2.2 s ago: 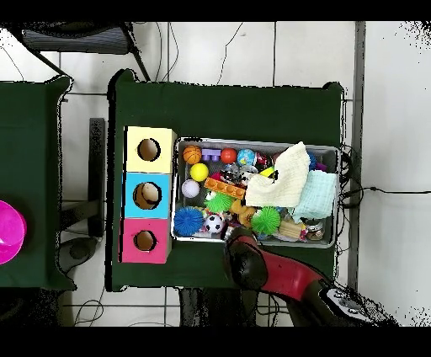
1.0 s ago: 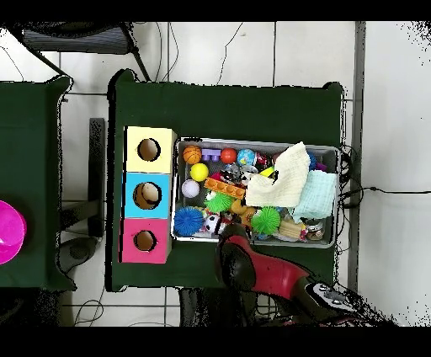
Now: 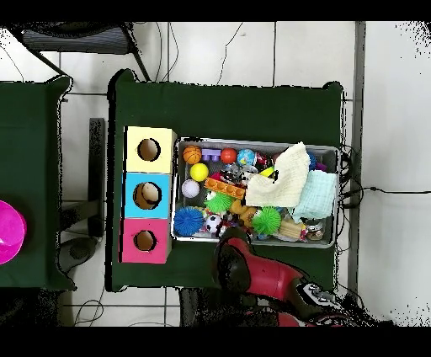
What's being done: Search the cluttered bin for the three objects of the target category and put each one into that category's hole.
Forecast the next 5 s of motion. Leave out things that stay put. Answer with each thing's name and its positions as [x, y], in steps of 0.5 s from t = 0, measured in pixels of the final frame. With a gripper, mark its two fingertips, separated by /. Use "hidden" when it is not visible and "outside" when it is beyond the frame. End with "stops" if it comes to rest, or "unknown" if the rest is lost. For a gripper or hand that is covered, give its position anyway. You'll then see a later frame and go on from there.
tan toy animal: [240, 209] [240, 209] [241, 209] [241, 209] [241, 207] [239, 206] [236, 203] [229, 199] [227, 199] [230, 197] [234, 196]
green spiky ball: [220, 201] [220, 201] [220, 201] [220, 201] [219, 200] [218, 200] [215, 198] [212, 197] [210, 196] stops
gripper: [230, 217]/[242, 220] [236, 212]/[248, 216] [239, 214]/[251, 218] [239, 212]/[250, 216] [238, 210]/[249, 215] [235, 209]/[246, 214] [231, 203]/[241, 208] [226, 199]/[226, 199] [224, 198]/[224, 198] [227, 193]/[227, 193] [232, 193]/[232, 193]

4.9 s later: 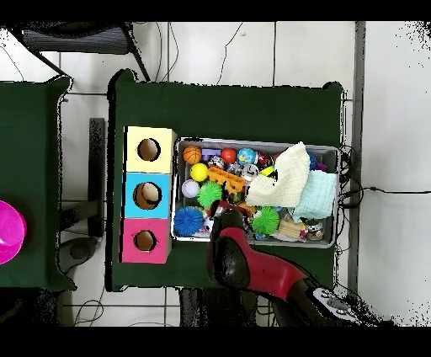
tan toy animal: [234, 197] [231, 195] [213, 206] [186, 213] [155, 217] [149, 217] [161, 217] [160, 218] [154, 223] [154, 234] [150, 243]
gripper: [231, 193]/[231, 193] [231, 193]/[231, 193] [211, 208]/[211, 208] [188, 214]/[188, 214] [150, 221]/[150, 221] [152, 218]/[152, 218] [161, 220]/[161, 220] [160, 221]/[160, 221] [153, 226]/[153, 226] [154, 239]/[154, 239] [149, 250]/[149, 250]

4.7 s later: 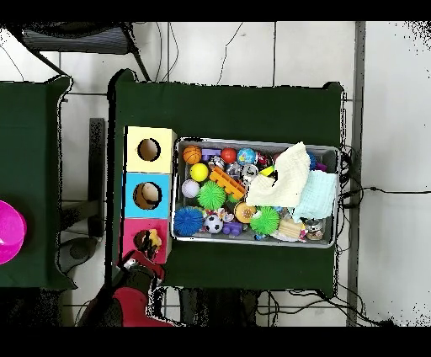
tan toy animal: [154, 239] [147, 246] [143, 247] [147, 240] stops
gripper: [156, 245]/[156, 245] [146, 251]/[146, 251] [141, 253]/[142, 254] [139, 251]/[150, 260] [145, 250]/[156, 259] [173, 240]/[183, 249] [191, 231]/[200, 240] [187, 229]/[197, 238] [186, 227]/[195, 235] [186, 223]/[196, 231] [191, 223]/[191, 223]

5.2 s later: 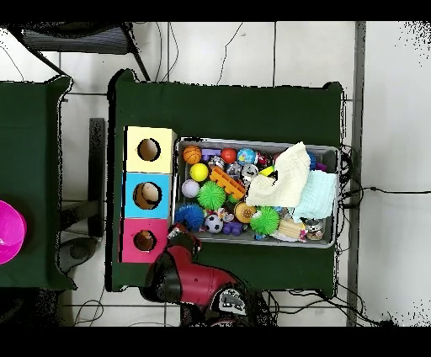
blue spiky ball: [190, 218] [203, 212] [220, 210] [243, 210] [255, 204] [264, 192] [277, 177] [291, 168] [293, 167] [294, 164] [295, 161]
gripper: [191, 223]/[191, 223] [195, 217]/[195, 217] [220, 215]/[220, 215] [244, 216]/[244, 216] [257, 210]/[257, 210] [265, 200]/[265, 200] [281, 181]/[281, 181] [294, 171]/[294, 171] [301, 174]/[303, 175] [297, 170]/[308, 178] [287, 175]/[299, 182]

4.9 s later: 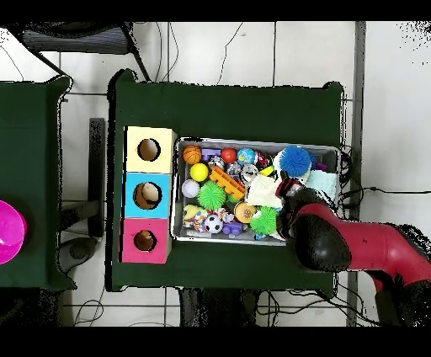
gripper: [290, 174]/[302, 182] [245, 184]/[258, 190] [207, 189]/[221, 193] [208, 192]/[222, 196] [196, 196]/[209, 200] [185, 197]/[198, 199] [180, 196]/[193, 198] [193, 199]/[206, 202] [201, 196]/[213, 201] [204, 198]/[217, 202] [213, 206]/[227, 206]

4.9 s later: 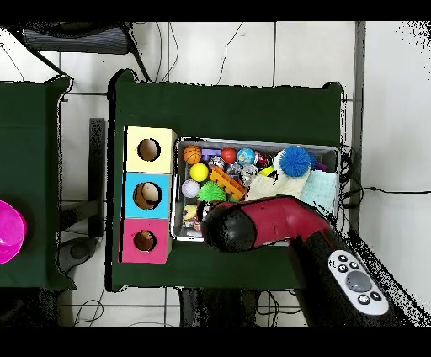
gripper: [210, 207]/[223, 208] [215, 197]/[228, 192] [200, 188]/[212, 181] [184, 190]/[195, 181] [181, 193]/[191, 184] [189, 201]/[198, 192] [197, 213]/[206, 204] [194, 222]/[201, 212] [187, 226]/[194, 217] [181, 223]/[190, 214] [178, 218]/[187, 209]

